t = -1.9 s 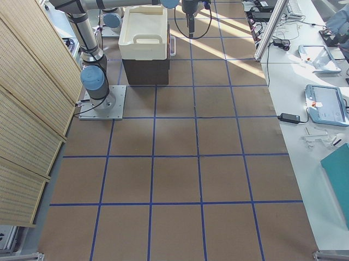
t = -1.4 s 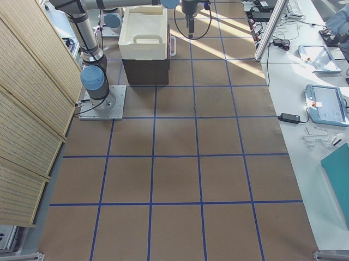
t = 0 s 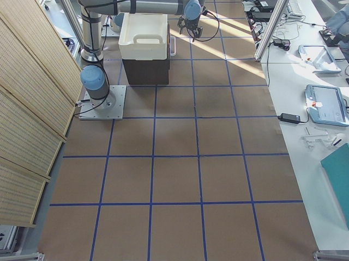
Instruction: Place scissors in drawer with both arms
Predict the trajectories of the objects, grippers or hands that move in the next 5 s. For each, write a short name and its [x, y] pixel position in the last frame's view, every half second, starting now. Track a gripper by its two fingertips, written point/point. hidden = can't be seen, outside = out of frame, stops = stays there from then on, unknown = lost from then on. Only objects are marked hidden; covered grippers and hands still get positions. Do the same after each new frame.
wooden drawer with white handle: [156, 48] [156, 48] [156, 48] [156, 48] [156, 48] [156, 48] [157, 48] [158, 48] [161, 48] [166, 48] [171, 48]
robot's left gripper: outside outside outside [201, 1]/[191, 1] [201, 6]/[191, 6] [200, 9]/[191, 9] [200, 10]/[191, 9] [197, 10]/[193, 10] [198, 10]/[194, 9] [201, 7]/[197, 6] [201, 6]/[197, 5]
robot's right gripper: [181, 34]/[192, 42] [183, 38]/[195, 45] [175, 41]/[187, 49] [175, 44]/[186, 50] [174, 44]/[186, 49] [174, 45]/[185, 50] [173, 46]/[185, 51] [173, 46]/[185, 51] [177, 48]/[184, 51] [182, 48]/[189, 50] [188, 48]/[195, 50]

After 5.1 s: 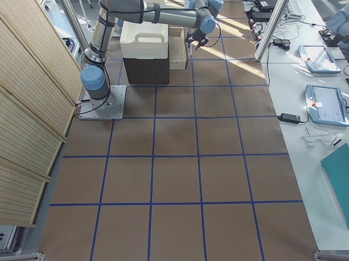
wooden drawer with white handle: [173, 48] [176, 48] [180, 48] stops
scissors with orange and grey handles: hidden hidden hidden hidden hidden hidden hidden hidden [181, 29] [181, 36] [181, 41]
robot's left gripper: [201, 5]/[197, 5] [200, 5]/[196, 5] [199, 4]/[194, 3] [198, 4]/[194, 4] [198, 5]/[194, 5] [198, 7]/[193, 7] [195, 16]/[190, 16] [190, 25]/[185, 25] [184, 32]/[179, 32] [182, 37]/[177, 37] [184, 41]/[179, 41]
robot's right gripper: [189, 48]/[196, 50] [193, 48]/[200, 50] [197, 48]/[205, 49] [199, 47]/[207, 48] [201, 45]/[210, 47] [204, 38]/[219, 41] [195, 31]/[207, 38] [183, 28]/[189, 39] [177, 26]/[178, 38] [180, 26]/[181, 37] [184, 28]/[185, 38]

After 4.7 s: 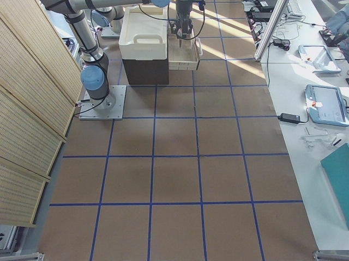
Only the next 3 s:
robot's left gripper: [183, 38]/[177, 38] [185, 41]/[179, 41] [189, 36]/[177, 37] [193, 22]/[182, 26] [196, 4]/[189, 10] outside outside
robot's right gripper: [183, 27]/[184, 38] [185, 28]/[186, 38] [190, 29]/[190, 40] [192, 31]/[192, 42] [191, 29]/[191, 40] stops

